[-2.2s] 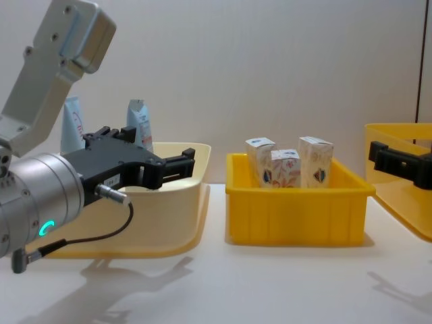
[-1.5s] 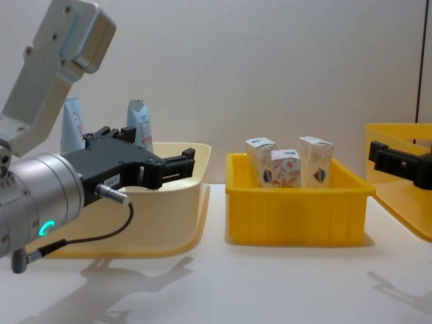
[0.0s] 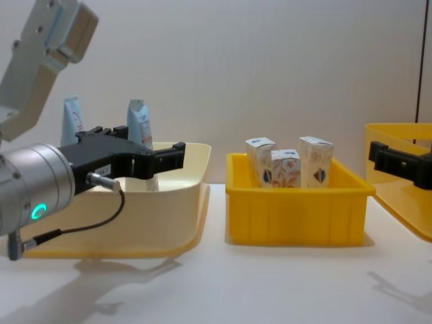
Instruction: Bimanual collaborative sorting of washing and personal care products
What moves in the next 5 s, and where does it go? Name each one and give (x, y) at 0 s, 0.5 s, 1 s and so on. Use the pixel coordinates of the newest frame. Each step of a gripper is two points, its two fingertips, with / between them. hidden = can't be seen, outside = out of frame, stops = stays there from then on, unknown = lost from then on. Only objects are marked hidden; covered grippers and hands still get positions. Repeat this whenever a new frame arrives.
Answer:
blue and white tube: (142, 161) (142, 161) (142, 161) (142, 161) (141, 161) (141, 160) (144, 147) (162, 101) (201, 64) (239, 67) (253, 76)
left gripper: (123, 136)/(181, 154) (116, 139)/(172, 151) (115, 144)/(169, 152) (115, 148)/(166, 154) (119, 149)/(160, 152) (122, 149)/(155, 149) (129, 134)/(156, 135) (148, 86)/(173, 84) (191, 45)/(214, 41) (232, 43)/(252, 39) (249, 51)/(268, 48)
right gripper: (373, 152)/(431, 146) (373, 152)/(431, 146) (373, 152)/(431, 146) (373, 152)/(431, 146) (373, 152)/(431, 146) (373, 152)/(431, 146) (373, 152)/(431, 146) (373, 152)/(431, 146) (373, 152)/(431, 146) (373, 152)/(431, 146) (365, 148)/(424, 142)

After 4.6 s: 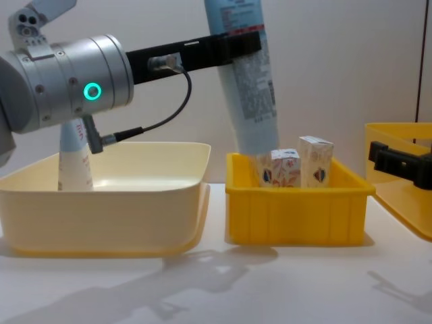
blue and white tube: (246, 70) (254, 78) (256, 79) (257, 80) (257, 80) (256, 79) (260, 76) (289, 63) (354, 35) (415, 13) hidden
left gripper: (240, 45)/(259, 41) (251, 53)/(270, 50) (253, 54)/(272, 52) (254, 55)/(273, 53) (255, 56)/(274, 54) (255, 56)/(274, 54) (247, 56)/(282, 52) (241, 55)/(289, 51) (241, 55)/(291, 51) stops
right gripper: (373, 152)/(431, 146) (362, 146)/(423, 140) (314, 133)/(369, 125) (265, 120)/(316, 109) (239, 126)/(290, 112) (237, 126)/(275, 115) (242, 121)/(278, 112) (271, 107)/(303, 100) (333, 79)/(365, 74) (398, 55)/(421, 52) outside

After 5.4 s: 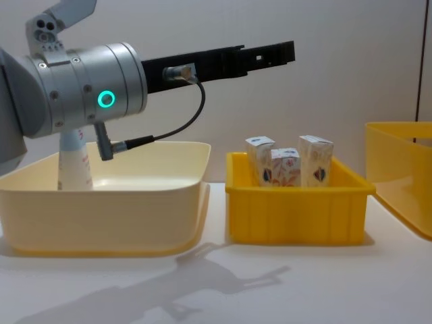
left gripper: (240, 55)/(294, 51) (240, 55)/(294, 51) (240, 55)/(294, 51) (240, 55)/(294, 51) (240, 55)/(294, 51) (240, 55)/(294, 51) (240, 55)/(294, 51) (227, 65)/(281, 65) (193, 91)/(249, 100) (160, 117)/(217, 136) (137, 134)/(196, 158)

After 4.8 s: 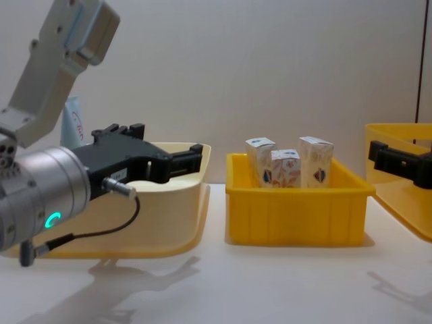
pink floral soap box: (286, 186) (286, 186) (286, 186) (286, 186) (286, 186) (286, 186) (286, 186) (283, 186) (279, 185) (281, 169) (315, 116)
left gripper: (140, 133)/(198, 157) (133, 135)/(193, 159) stops
right gripper: (373, 151)/(431, 146) (373, 152)/(431, 146) (371, 154)/(431, 148) (342, 157)/(401, 148) (303, 157)/(358, 149) (274, 162)/(328, 154) (262, 171)/(316, 163) (254, 173)/(304, 167) (256, 171)/(295, 166) (265, 154)/(299, 152) (300, 99)/(334, 99)

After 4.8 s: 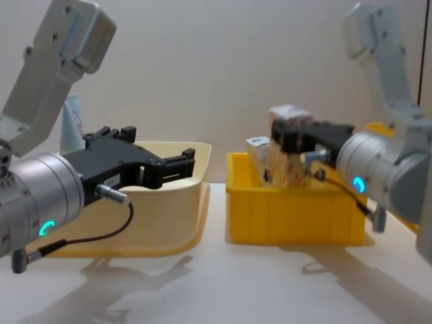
pink floral soap box: (290, 147) (352, 70) (403, 65) (421, 80) (429, 90) (429, 113) (428, 128) hidden hidden hidden hidden
right gripper: (275, 130)/(308, 129) (337, 52)/(371, 53) (390, 44)/(422, 45) (408, 58)/(431, 60) (423, 68)/(431, 69) (424, 83)/(431, 84) (418, 94)/(431, 94) (404, 94)/(431, 93) (387, 84)/(431, 84) (374, 83)/(431, 82) (373, 111)/(431, 109)

